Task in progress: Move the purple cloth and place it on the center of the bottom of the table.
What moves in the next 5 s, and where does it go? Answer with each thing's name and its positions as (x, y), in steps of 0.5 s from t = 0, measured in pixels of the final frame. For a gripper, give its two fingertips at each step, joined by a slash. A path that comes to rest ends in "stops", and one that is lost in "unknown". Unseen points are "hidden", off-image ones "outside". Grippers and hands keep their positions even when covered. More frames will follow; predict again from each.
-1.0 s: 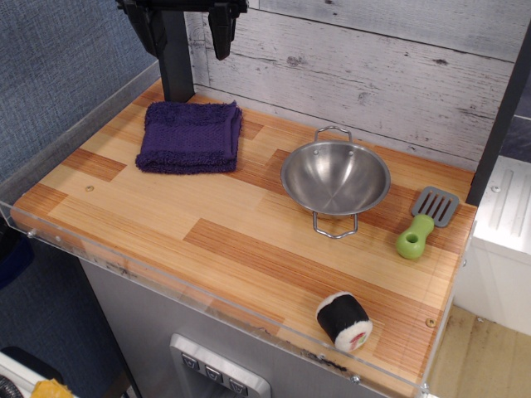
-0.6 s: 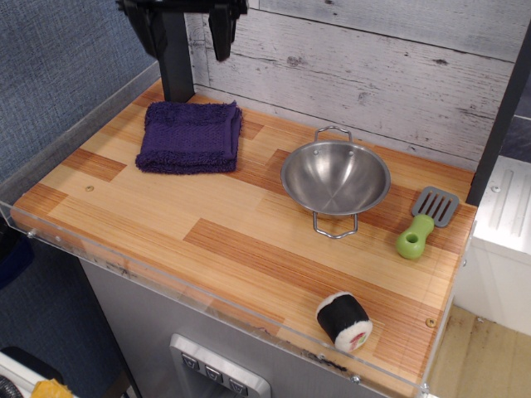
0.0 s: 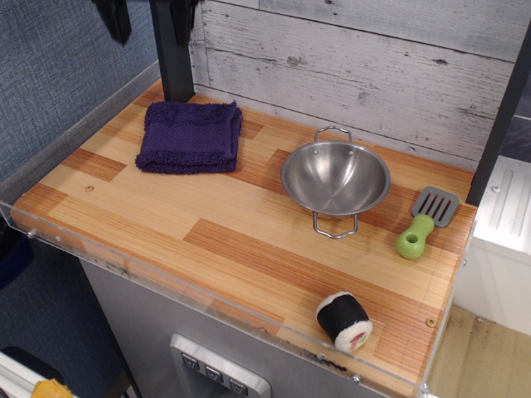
purple cloth: (190, 138) (190, 138) (190, 138) (190, 138) (190, 138) (189, 147) (189, 163) (198, 210) (207, 241) stops
black robot gripper: (122, 43)/(183, 45) (137, 82)/(193, 84) (152, 109)/(202, 112) (159, 114)/(209, 116) (168, 126)/(217, 130) (167, 135)/(217, 139) (167, 149)/(218, 154) (177, 191)/(232, 201) (187, 221)/(245, 237) (188, 205)/(249, 219) (173, 163)/(239, 171)

